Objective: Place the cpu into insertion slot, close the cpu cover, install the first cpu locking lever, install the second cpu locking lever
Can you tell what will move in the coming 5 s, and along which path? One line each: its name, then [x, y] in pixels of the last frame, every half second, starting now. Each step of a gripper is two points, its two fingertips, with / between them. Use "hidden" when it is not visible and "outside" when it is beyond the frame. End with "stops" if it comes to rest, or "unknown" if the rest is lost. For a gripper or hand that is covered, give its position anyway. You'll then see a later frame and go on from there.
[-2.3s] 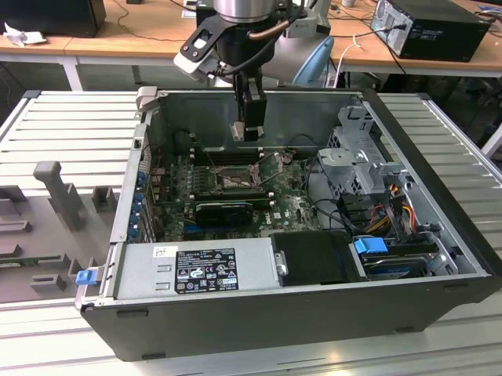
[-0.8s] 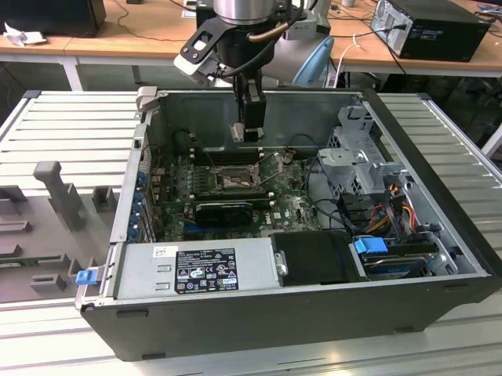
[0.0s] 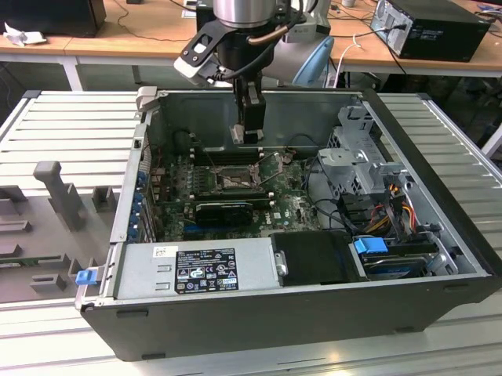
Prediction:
silver square CPU: [246, 134] [246, 135] [246, 136] [246, 136] [246, 137] [246, 139] [246, 141] [245, 143] [244, 145] [243, 147] [242, 150]
gripper: [250, 143]/[245, 126] [250, 144]/[245, 127] [249, 145]/[245, 128] [249, 146]/[245, 129] [249, 147]/[245, 130] [249, 148]/[245, 132] [249, 150]/[245, 133] [248, 152]/[245, 136] [246, 155]/[244, 138] [245, 157]/[243, 140] [244, 160]/[241, 143]

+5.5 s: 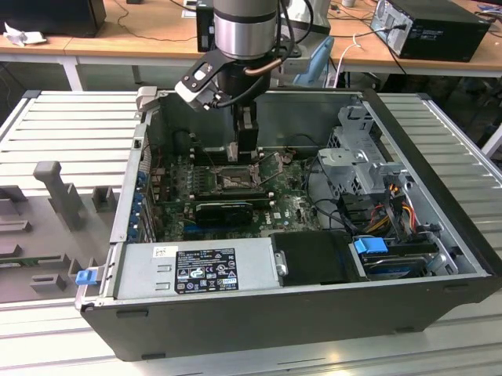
silver square CPU: [242, 152] [241, 156] [241, 159] [240, 161] [239, 163] [239, 165] [238, 167] [237, 169] [236, 171] stops
gripper: [244, 162]/[241, 145] [243, 166]/[242, 149] [243, 169]/[241, 153] [242, 173]/[241, 156] [242, 174]/[239, 158] [241, 175]/[238, 159] [238, 176]/[235, 160] [237, 178]/[235, 162] [237, 181]/[235, 165] stops

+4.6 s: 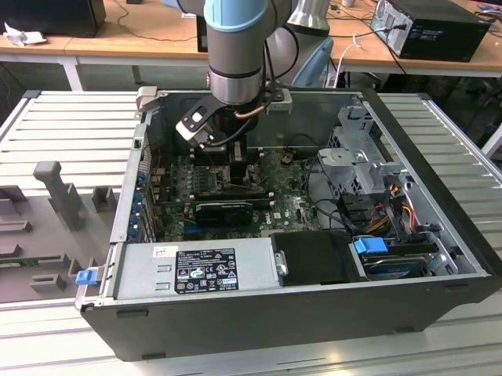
gripper: [236, 184]/[235, 168] [236, 184]/[235, 169] [236, 185]/[235, 169] [237, 186]/[236, 170] [237, 186]/[236, 171] [237, 187]/[236, 170] [237, 185]/[236, 167] [237, 181]/[236, 167] [237, 174]/[237, 173] stops

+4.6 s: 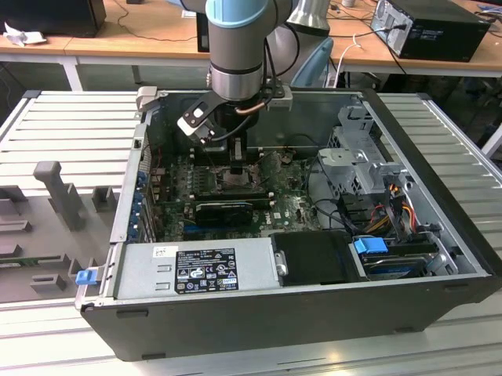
gripper: [237, 173]/[237, 173] [237, 173]/[237, 173] [237, 173]/[237, 173] [239, 173]/[239, 173] [239, 171]/[239, 171] [239, 167]/[239, 166] [241, 167]/[241, 166] [241, 164]/[241, 164] [242, 163]/[242, 163] [244, 163]/[244, 163] [247, 163]/[247, 163]

